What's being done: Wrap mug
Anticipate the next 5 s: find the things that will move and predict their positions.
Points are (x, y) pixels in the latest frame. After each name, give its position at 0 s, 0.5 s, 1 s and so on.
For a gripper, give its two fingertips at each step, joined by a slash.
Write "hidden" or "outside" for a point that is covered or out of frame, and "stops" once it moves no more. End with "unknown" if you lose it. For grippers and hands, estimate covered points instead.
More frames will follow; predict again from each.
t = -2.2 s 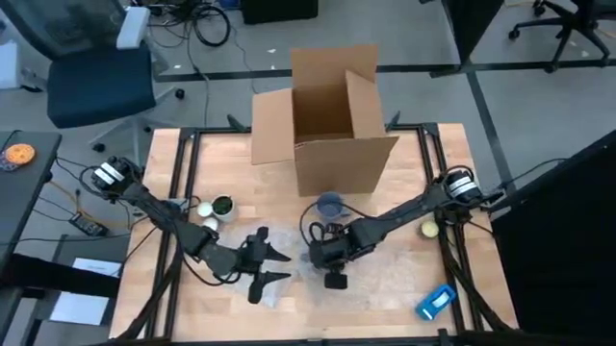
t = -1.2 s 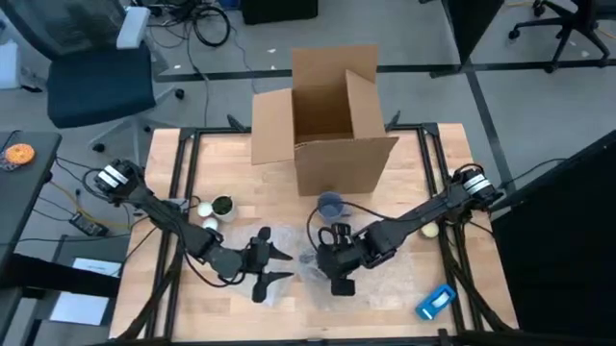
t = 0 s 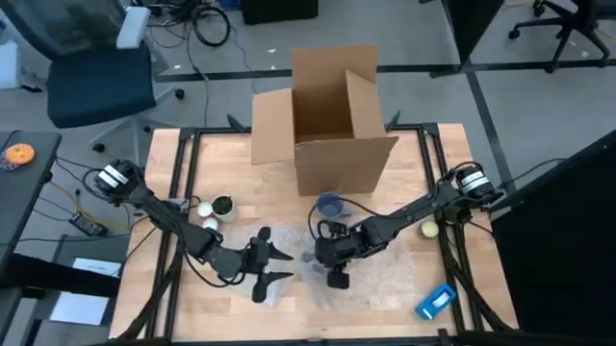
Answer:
left gripper: (294, 259)/(294, 274) (294, 259)/(294, 274) (294, 259)/(294, 274) (295, 259)/(295, 275) (295, 266)/(295, 281) (292, 264)/(293, 272) (292, 265)/(293, 269) (293, 265)/(293, 268) (294, 264)/(294, 267) (295, 264)/(295, 267) (286, 278)/(286, 281)
right gripper: (320, 254)/(320, 258) (319, 258)/(319, 262) (320, 263)/(320, 267) (319, 260)/(319, 264) (318, 258)/(318, 261) (321, 261)/(321, 265) (321, 256)/(321, 260) (321, 257)/(321, 260) (322, 257)/(322, 261) (323, 257)/(323, 260) (343, 261)/(343, 265)

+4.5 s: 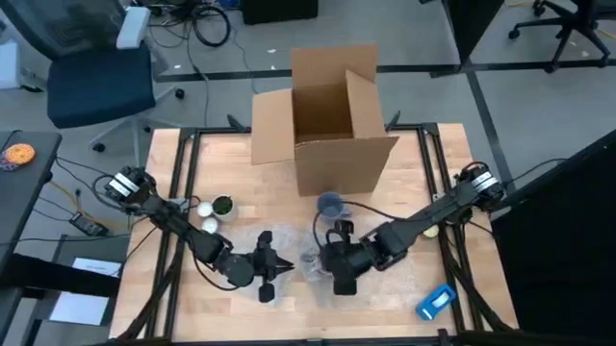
left gripper: (295, 264)/(295, 267) (286, 278)/(286, 281) (278, 291)/(278, 294) (269, 305)/(269, 308) (280, 310)/(280, 313) (297, 289)/(297, 292) (314, 276)/(315, 280) (311, 268)/(311, 273) (307, 272)/(308, 277) (303, 283)/(304, 287) (296, 284)/(297, 288)
right gripper: (323, 257)/(323, 260) (343, 261)/(343, 265) (363, 266)/(362, 269) (382, 270)/(381, 274) (381, 268)/(380, 273) (377, 269)/(376, 275) (373, 272)/(373, 280) (383, 262)/(383, 272) (380, 257)/(380, 268) (369, 256)/(369, 267) (379, 255)/(379, 267)

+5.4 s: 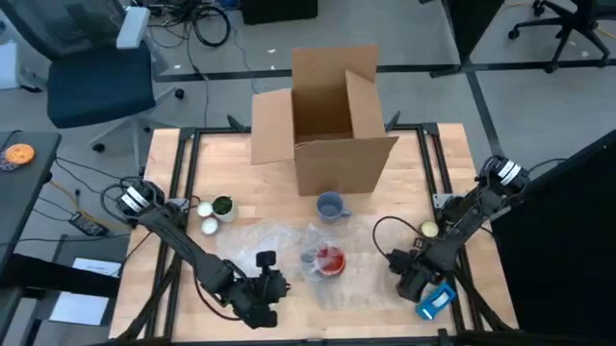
clear bubble wrap sheet: (354, 266) (354, 266) (354, 266) (354, 266) (352, 266) (346, 265) (338, 264) (332, 263) (330, 262) (333, 264) (336, 264)
left gripper: (291, 284)/(291, 288) (294, 281)/(295, 285) (298, 278)/(299, 282) (315, 295)/(315, 299) (333, 305)/(333, 309) (334, 302)/(334, 306) (337, 298)/(337, 302) (342, 295)/(342, 299) (345, 285)/(345, 289) (342, 273)/(343, 277) (341, 267)/(342, 270)
right gripper: (387, 255)/(388, 266) (389, 260)/(389, 271) (391, 264)/(391, 276) (387, 264)/(387, 277) (376, 263)/(376, 276) (366, 263)/(365, 277) (354, 254)/(353, 269) (342, 246)/(342, 262) (338, 246)/(338, 262) (350, 262)/(350, 279) (363, 275)/(363, 290)

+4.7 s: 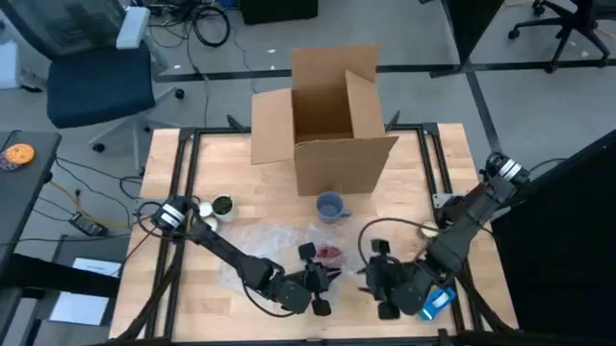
left gripper: (341, 269)/(342, 273) (341, 265)/(342, 268) (334, 265)/(335, 268) (327, 265)/(328, 268) (320, 264)/(321, 267) (322, 258)/(323, 263) (325, 252)/(326, 260) (327, 248)/(328, 257) (326, 250)/(327, 259) (326, 249)/(327, 257) (329, 255)/(330, 261)
right gripper: (357, 272)/(358, 289) (367, 278)/(367, 290) (353, 267)/(353, 279) (338, 256)/(339, 268) (324, 245)/(325, 258) (330, 248)/(330, 259) (335, 251)/(335, 260) (337, 252)/(337, 260) (330, 245)/(330, 251) (328, 239)/(328, 244) (327, 237)/(327, 242)

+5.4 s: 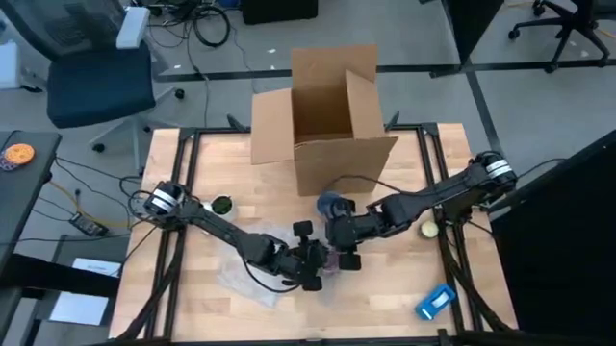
left gripper: (332, 250)/(333, 258) (330, 253)/(331, 259) (315, 262)/(316, 266) (303, 263)/(304, 267) (312, 267)/(313, 271) stops
right gripper: (329, 239)/(329, 244) (327, 249)/(327, 254) (319, 249)/(319, 253) (321, 250)/(321, 254) (320, 250)/(320, 254) (322, 249)/(322, 253) (319, 257)/(319, 260) (311, 254)/(311, 258) (321, 254)/(321, 258) stops

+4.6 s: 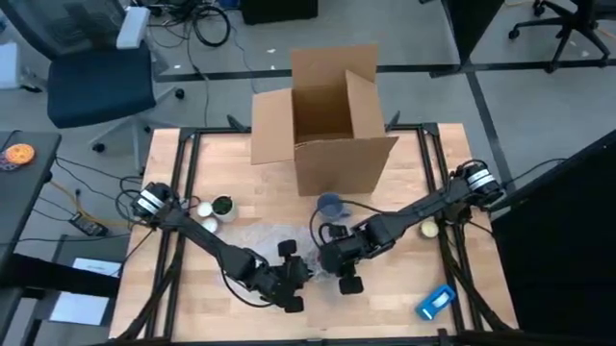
left gripper: (313, 271)/(314, 275) (314, 271)/(315, 274) (314, 270)/(315, 274) (316, 270)/(317, 274) (317, 269)/(318, 273) (318, 269)/(319, 273) (316, 268)/(317, 272) (314, 264)/(315, 267) (308, 256)/(309, 259) stops
right gripper: (322, 259)/(322, 262) (322, 253)/(322, 257) (321, 248)/(321, 252) (322, 247)/(322, 250) (324, 247)/(324, 251) (323, 248)/(323, 252) (316, 248)/(316, 252) (317, 245)/(317, 249) (324, 242)/(324, 246) (325, 241)/(325, 245) (320, 247)/(320, 251)

